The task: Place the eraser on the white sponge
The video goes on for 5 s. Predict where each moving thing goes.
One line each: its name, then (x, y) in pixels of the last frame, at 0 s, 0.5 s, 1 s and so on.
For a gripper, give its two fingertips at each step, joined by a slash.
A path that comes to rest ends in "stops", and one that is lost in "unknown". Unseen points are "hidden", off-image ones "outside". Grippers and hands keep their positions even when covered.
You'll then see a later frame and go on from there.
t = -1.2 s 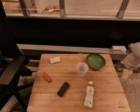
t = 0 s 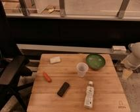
robot's right gripper: (123, 79)/(122, 64) (123, 79)/(122, 64) (123, 78)/(121, 64) (108, 71)/(104, 56) (95, 71)/(87, 56) (94, 73)/(86, 58) (86, 77)/(74, 64) (78, 80)/(66, 69) (74, 83)/(62, 72) (74, 82)/(63, 72) (71, 87)/(59, 78)

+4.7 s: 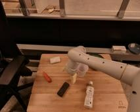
black eraser: (63, 89) (63, 89) (63, 89) (62, 87) (61, 74) (60, 65) (59, 60) (57, 56) (53, 56) (52, 57) (52, 57)
robot's right gripper: (73, 84)/(61, 74) (70, 89)/(58, 80) (68, 93)/(59, 84) (65, 87)/(62, 84) (63, 77)/(63, 76) (62, 62)/(61, 61) (62, 60)/(61, 60) (60, 56)/(59, 56) (56, 57)/(56, 56) (55, 59)/(53, 55) (57, 62)/(53, 54)

